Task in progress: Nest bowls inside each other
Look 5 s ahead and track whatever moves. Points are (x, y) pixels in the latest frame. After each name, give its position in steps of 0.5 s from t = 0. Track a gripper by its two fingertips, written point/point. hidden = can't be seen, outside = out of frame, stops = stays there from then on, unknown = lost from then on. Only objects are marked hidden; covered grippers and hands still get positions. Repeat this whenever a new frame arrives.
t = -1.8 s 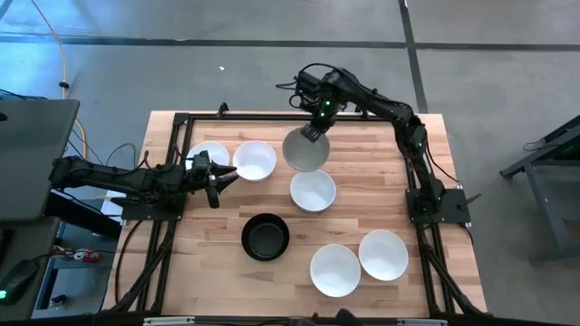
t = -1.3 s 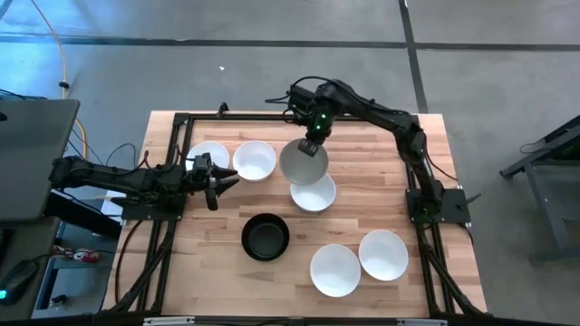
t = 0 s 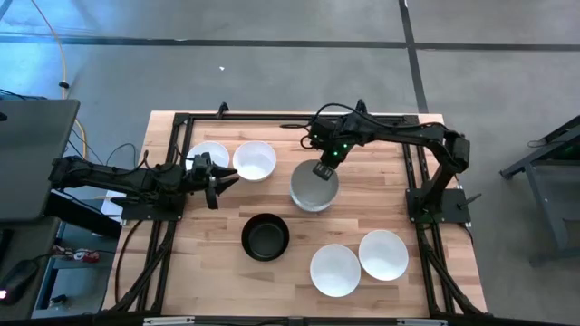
grey bowl: (314, 183) (314, 186) (314, 192) (316, 194) stops
black bowl: (266, 237) (266, 237) (266, 237) (266, 237) (266, 237) (266, 237) (266, 237) (266, 237) (266, 237) (266, 236) (285, 208)
robot's left gripper: (238, 172)/(240, 178) (238, 172)/(239, 178) (238, 170)/(239, 177) (238, 170)/(239, 177) (238, 170)/(239, 177) (239, 178)/(240, 184) (235, 211)/(236, 215) (239, 213)/(243, 218) (251, 222)/(254, 227) (257, 216)/(257, 216) (273, 191)/(273, 191)
robot's right gripper: (326, 165)/(326, 165) (327, 169)/(327, 169) (325, 176)/(325, 176) (330, 181)/(330, 181) (329, 182)/(329, 181) (327, 177)/(330, 173) (323, 156)/(326, 151) (335, 126)/(338, 121) (354, 111)/(358, 106) (382, 103)/(385, 100) (384, 105)/(385, 104)

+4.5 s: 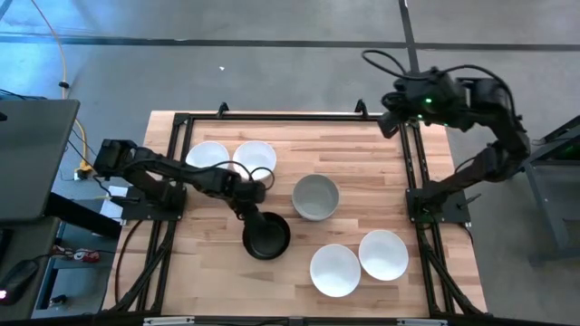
grey bowl: (315, 197) (315, 197) (314, 197) (309, 198) (304, 199) stops
black bowl: (266, 236) (285, 208) (299, 186) (301, 191) (303, 197) stops
white bowl: (315, 198) (315, 198) (314, 199) (309, 200) (304, 201) hidden hidden hidden hidden hidden hidden
robot's left gripper: (257, 216)/(257, 216) (273, 191)/(273, 191) (294, 164)/(294, 164) (301, 175)/(301, 175) (294, 176)/(294, 176) (294, 177)/(294, 177) (298, 174)/(301, 181) (272, 141)/(275, 150) (252, 133)/(254, 141) (249, 132)/(249, 141) (247, 139)/(248, 147)
robot's right gripper: (382, 103)/(385, 100) (384, 105)/(385, 104) (383, 108)/(384, 106) (382, 109)/(383, 108) (382, 109)/(383, 108) (382, 109)/(383, 107) (382, 109)/(383, 108) stops

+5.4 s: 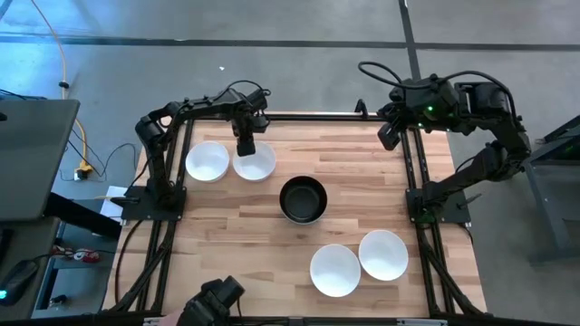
white bowl: (255, 160) (257, 156) (274, 151) (289, 168) (302, 191) (299, 200) (297, 200) (299, 203) stops
robot's left gripper: (248, 143)/(248, 144) (252, 138)/(252, 138) (269, 127)/(269, 127) (284, 148)/(284, 148) (296, 170)/(296, 170) (294, 177)/(294, 177) (292, 178)/(292, 178) (299, 167)/(301, 174) (258, 140)/(259, 147) (224, 129)/(225, 135) (208, 130)/(210, 135)
robot's right gripper: (377, 114)/(378, 113) (373, 116)/(374, 115) (373, 116)/(374, 115) (373, 116)/(374, 115) (372, 118)/(373, 117) (371, 120)/(372, 118) (367, 121)/(368, 120) (366, 123)/(367, 121) (365, 126)/(366, 125) (364, 134)/(364, 133) (360, 139)/(360, 137)

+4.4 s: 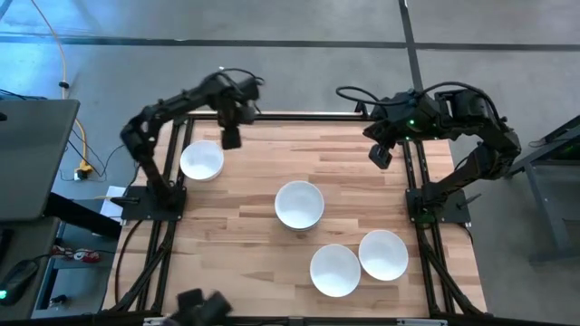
white bowl: (202, 160) (202, 160) (202, 160) (202, 160) (202, 160) (202, 160) (202, 160) (218, 158) (237, 154) (257, 164) (286, 180)
robot's left gripper: (232, 131)/(232, 137) (207, 129)/(209, 134) (210, 133)/(212, 138) (210, 135)/(211, 141) (211, 138)/(212, 144) (211, 138)/(212, 143) (211, 141)/(212, 144) (213, 141)/(213, 141) (224, 141)/(224, 141) (240, 147)/(240, 147) (276, 161)/(276, 161)

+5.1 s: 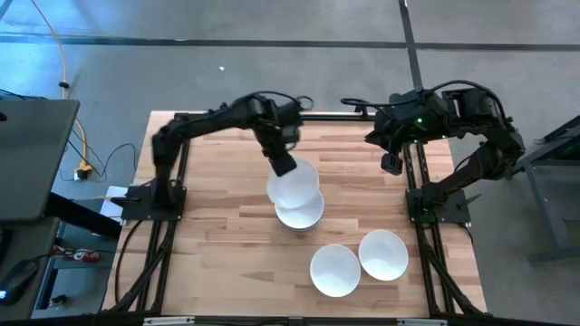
white bowl: (293, 184) (295, 198) (296, 202) (297, 203) stops
robot's left gripper: (283, 165)/(283, 165) (287, 180)/(287, 180) (291, 182)/(291, 182) (290, 182)/(290, 182) (286, 184)/(286, 184) (290, 186)/(290, 186) (296, 176)/(299, 184) (297, 182)/(297, 193) (322, 215)/(319, 226) (337, 230)/(332, 242) (350, 231)/(346, 244)
robot's right gripper: (366, 141)/(366, 140) (375, 140)/(375, 139) (375, 142)/(375, 140) (375, 142)/(375, 140) (375, 142)/(375, 140) (375, 142)/(375, 140) (375, 142)/(375, 140) (378, 153)/(379, 151) (403, 159)/(403, 157) (438, 161)/(436, 159) (458, 180)/(456, 178)

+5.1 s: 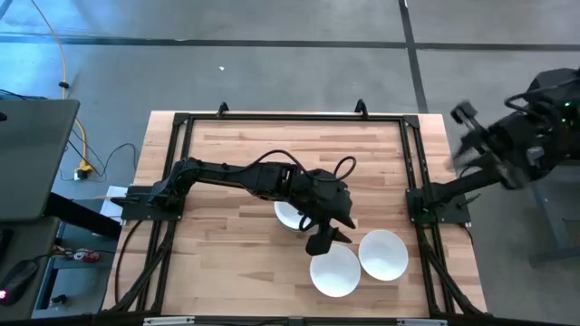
robot's left gripper: (355, 230)/(351, 243) (356, 230)/(352, 243) (352, 231)/(349, 244) (350, 231)/(347, 244) (350, 231)/(347, 244) (351, 229)/(347, 242) (350, 231)/(347, 244) (351, 225)/(349, 238) (316, 219)/(316, 232) (291, 225)/(290, 238) (283, 216)/(284, 230)
robot's right gripper: (444, 171)/(442, 168) (407, 123)/(407, 121) (406, 167)/(406, 165) (406, 210)/(406, 208) (395, 216)/(394, 214) (397, 213)/(397, 211) (402, 228)/(401, 223) (387, 233)/(387, 227) (387, 232)/(388, 226) (387, 234)/(388, 228) (387, 238)/(387, 232)

